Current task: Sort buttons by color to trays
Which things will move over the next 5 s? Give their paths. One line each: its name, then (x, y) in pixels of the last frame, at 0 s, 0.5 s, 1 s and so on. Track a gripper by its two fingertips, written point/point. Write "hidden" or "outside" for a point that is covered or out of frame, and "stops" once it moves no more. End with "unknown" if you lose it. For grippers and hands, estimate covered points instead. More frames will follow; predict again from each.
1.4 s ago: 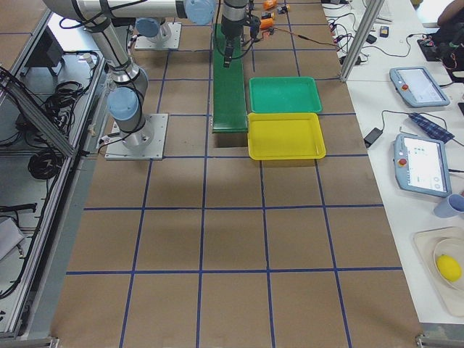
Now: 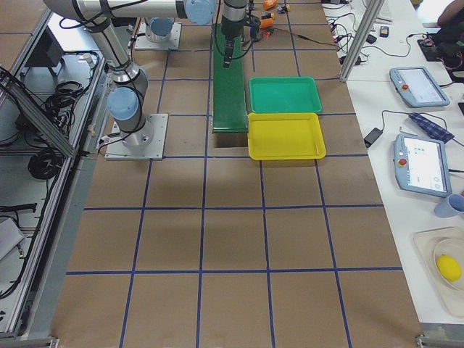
orange cylinder with white print: (269, 4) (269, 4) (269, 4) (269, 4) hidden hidden hidden (263, 8) (253, 11) (241, 15) hidden
robot's left gripper: outside outside outside outside/(273, 2) outside/(269, 7) (266, 2)/(269, 7) (268, 1)/(271, 5) (269, 2)/(273, 5) (254, 12)/(260, 16) (232, 16)/(239, 20) (222, 23)/(229, 28)
robot's right gripper: (227, 53)/(226, 67) (227, 53)/(226, 67) (227, 54)/(226, 68) (222, 56)/(221, 71) (221, 57)/(220, 71) (220, 57)/(219, 71) (218, 58)/(217, 73) stops

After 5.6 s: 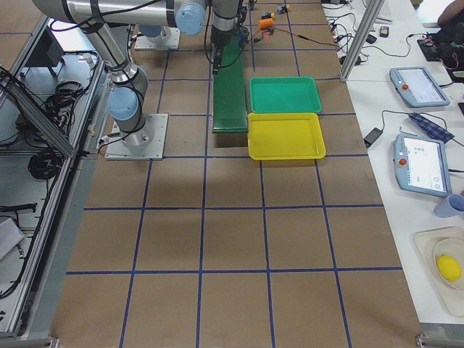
orange cylinder with white print: hidden hidden (229, 39) (229, 41) (229, 42) (228, 43) (228, 45) (228, 47) (228, 49) (228, 51) (228, 53)
plain orange cylinder: (266, 23) (266, 23) (266, 23) (266, 23) (266, 21) (260, 19) (244, 17) (234, 16) hidden hidden hidden
robot's left gripper: (221, 22)/(232, 29) (236, 6)/(248, 14) (259, 4)/(264, 13) (266, 16)/(268, 24) (264, 22)/(266, 27) (263, 17)/(265, 22) (245, 15)/(250, 20) (226, 20)/(233, 24) (222, 27)/(230, 31) (228, 11)/(240, 18) outside/(242, 1)

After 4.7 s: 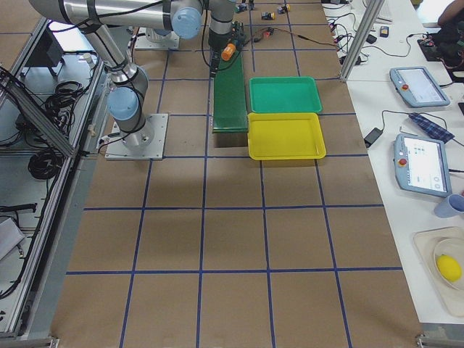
orange cylinder with white print: (228, 52) (228, 54) (228, 56) (228, 58) (228, 60) (228, 62) (228, 64) (228, 67) (228, 69) (228, 72) (228, 74)
plain orange cylinder: hidden hidden hidden (228, 41) (228, 43) (228, 44) (228, 46) (228, 48) (228, 50) (228, 52) (228, 54)
robot's left gripper: outside/(242, 7) outside/(242, 0) (238, 0)/(243, 7) (237, 6)/(242, 12) (240, 6)/(242, 9) (238, 5)/(242, 8) (237, 18)/(238, 22) (233, 28)/(232, 32) (228, 29)/(227, 33) (232, 20)/(231, 27) outside/(247, 5)

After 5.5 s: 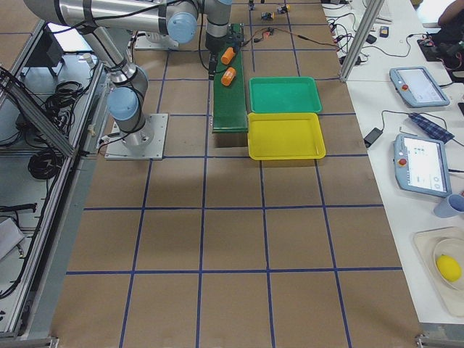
orange cylinder with white print: (228, 76) (228, 79) (229, 82) (229, 84) (229, 87) (229, 89) (229, 92) (229, 95) (229, 97) (229, 100) (230, 103)
plain orange cylinder: (228, 56) (228, 58) (228, 60) (228, 63) (228, 65) (228, 67) (228, 70) (229, 72) (229, 75) (229, 77) (229, 80)
green push button: (228, 40) (228, 42) (228, 43) (228, 45) (228, 48) (228, 50) (228, 52) (228, 54) (228, 56) (228, 58) (228, 60)
yellow push button: (268, 16) (268, 16) (266, 15) (256, 12) hidden hidden hidden hidden hidden hidden (231, 43)
robot's left gripper: outside/(261, 5) (264, 12)/(263, 19) (263, 17)/(263, 21) (257, 12)/(257, 16) (239, 17)/(239, 20) (226, 30)/(227, 34) (231, 24)/(232, 31) outside/(251, 3) outside outside/(254, 3) (249, 2)/(250, 7)

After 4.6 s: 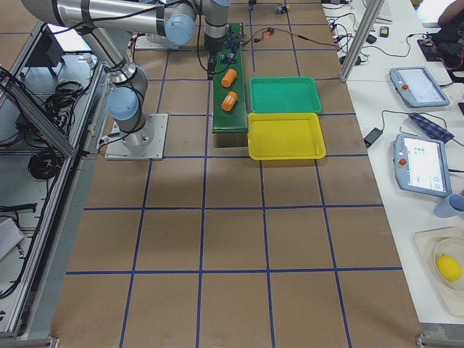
orange cylinder with white print: (229, 101) (230, 103) (230, 106) (230, 109) (230, 112) (230, 116) (230, 119) (231, 126) (231, 139) (220, 156) (219, 160)
plain orange cylinder: (229, 78) (229, 80) (229, 83) (229, 86) (229, 88) (229, 91) (230, 94) (229, 97) (228, 99) (228, 102) (228, 105)
green push button: (228, 58) (228, 61) (229, 63) (229, 66) (229, 68) (229, 71) (229, 73) (229, 76) (229, 79) (229, 81) (229, 84)
yellow push button: hidden (231, 43) (231, 45) (231, 48) (231, 50) (231, 52) (231, 54) (231, 57) (231, 60) (231, 63) hidden
robot's left gripper: outside/(253, 5) (249, 2)/(250, 7) (249, 0)/(249, 3) outside/(248, 1) (232, 10)/(232, 14) (227, 19)/(227, 23) (227, 23)/(226, 27) (230, 24)/(229, 31) (232, 27)/(232, 34) (251, 5)/(252, 13) outside/(269, 0)
robot's right gripper: (212, 65)/(211, 80) (212, 65)/(211, 80) (213, 65)/(212, 79) (214, 65)/(212, 80) (214, 66)/(212, 80) (214, 65)/(212, 79) (220, 64)/(218, 78) (227, 62)/(227, 77) (229, 67)/(230, 81) (229, 71)/(229, 84) (231, 74)/(231, 87)

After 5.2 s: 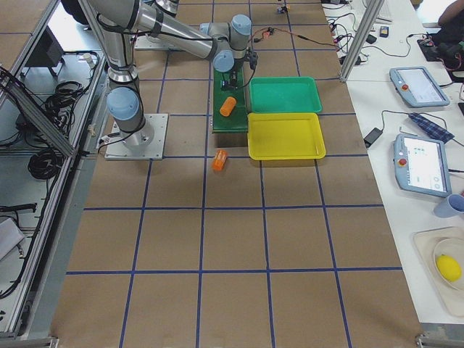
plain orange cylinder: (228, 106) (228, 109) (228, 112) (228, 115) (228, 118) (229, 124) (231, 136) (234, 148) (236, 154) stops
green push button: (229, 85) (244, 78) (259, 72) (267, 78) (271, 89) (274, 96) stops
yellow push button: hidden hidden (232, 72) (232, 74) (232, 77) (232, 79) (232, 82) (232, 84) (235, 85) (240, 84) (245, 84)
robot's left gripper: outside/(275, 1) (279, 3)/(282, 11) (278, 9)/(279, 15) (276, 7)/(277, 10) (261, 1)/(262, 4) (241, 18)/(241, 21) (229, 30)/(230, 34) (226, 30)/(227, 37) (235, 3)/(235, 11) outside outside
robot's right gripper: (231, 75)/(231, 88) (232, 82)/(232, 87) (254, 68)/(254, 73) (275, 73)/(275, 79) (276, 75)/(277, 86) (269, 67)/(269, 80) (247, 72)/(247, 84) (240, 74)/(239, 87) (237, 77)/(237, 91) (233, 85)/(233, 95) (239, 86)/(239, 92)

